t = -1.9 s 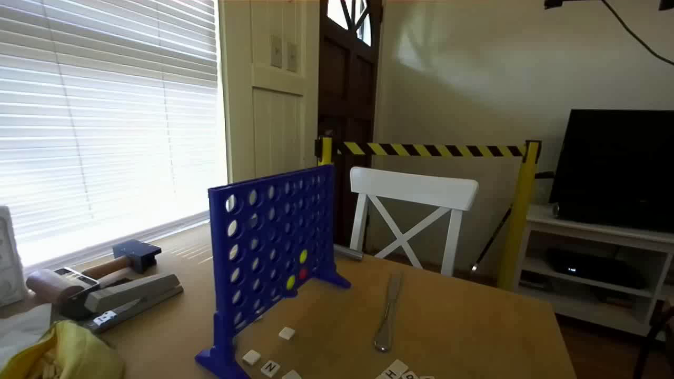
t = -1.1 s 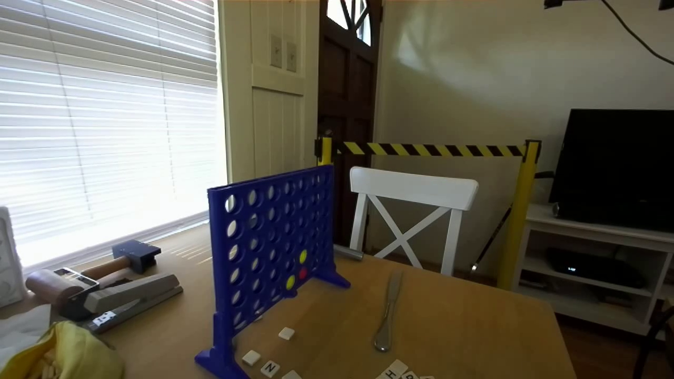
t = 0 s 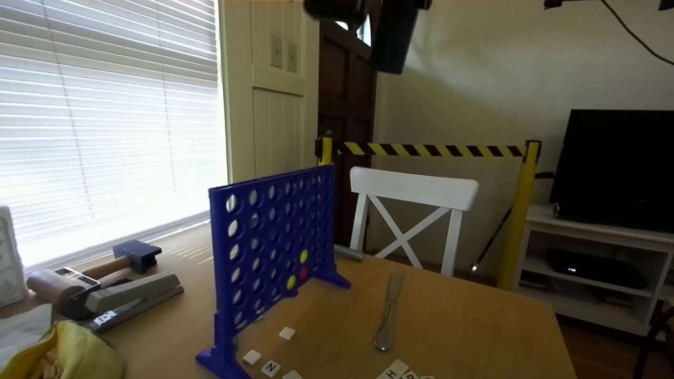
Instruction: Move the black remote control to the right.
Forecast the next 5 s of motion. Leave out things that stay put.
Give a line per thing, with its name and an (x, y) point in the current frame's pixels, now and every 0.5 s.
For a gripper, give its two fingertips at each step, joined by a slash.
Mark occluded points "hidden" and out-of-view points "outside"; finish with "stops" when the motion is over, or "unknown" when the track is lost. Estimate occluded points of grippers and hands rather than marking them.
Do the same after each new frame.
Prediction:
gripper: (379, 67)/(328, 19) (310, 117)/(216, 89) (278, 182)/(152, 156) (268, 215)/(131, 202) (224, 291)/(50, 273) (270, 301)/(165, 274) (281, 321)/(208, 318) (292, 376)/outside outside outside outside

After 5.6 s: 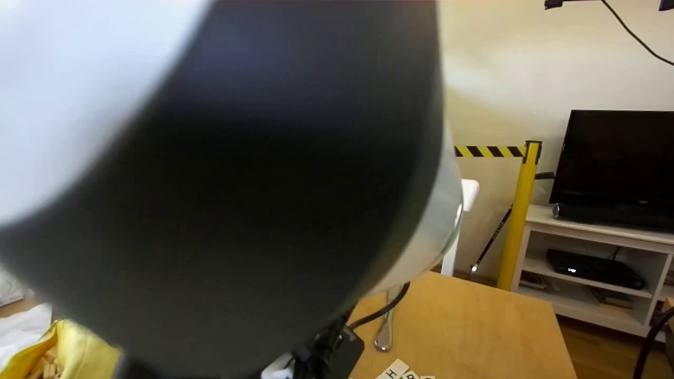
black remote control: hidden hidden hidden hidden hidden hidden hidden hidden hidden (250, 326) (304, 283)
gripper: outside outside outside outside outside outside outside outside outside (281, 320)/(245, 333) (350, 255)/(322, 256)

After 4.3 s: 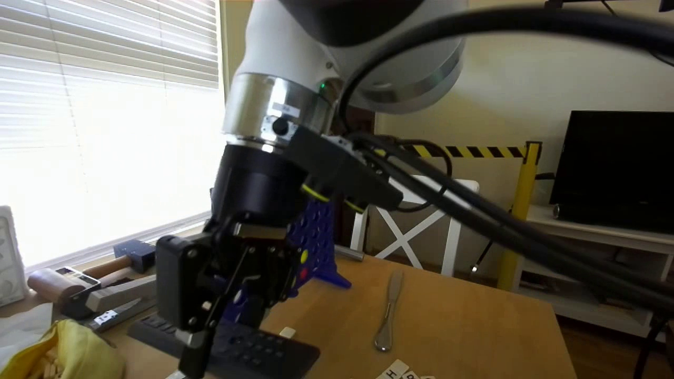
black remote control: (224, 346) (279, 303) (333, 260) (388, 244) (428, 252) (453, 270) (472, 278) (488, 297) (499, 324) (494, 329) (486, 326)
gripper: (239, 352)/(193, 373) (317, 280)/(287, 285) (362, 250)/(333, 251) (377, 239)/(351, 239) (451, 262)/(426, 262) (452, 265)/(426, 265) (491, 301)/(461, 295) (495, 307)/(465, 296) (513, 334)/(482, 326) (508, 338)/(476, 327) (499, 336)/(468, 320)

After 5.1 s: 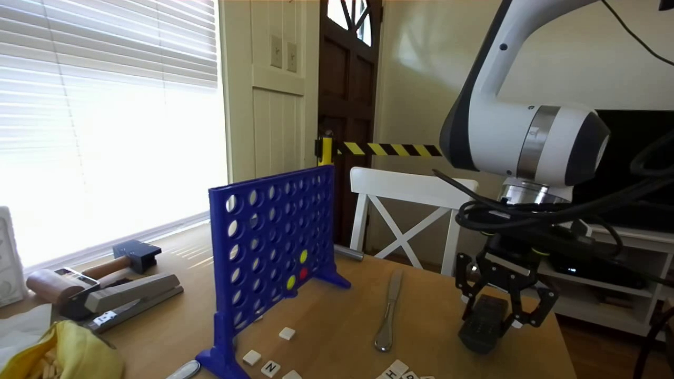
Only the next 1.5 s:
gripper: (501, 338)/(470, 322) (519, 346)/(461, 317) (506, 329)/(446, 304) (484, 297)/(430, 277)

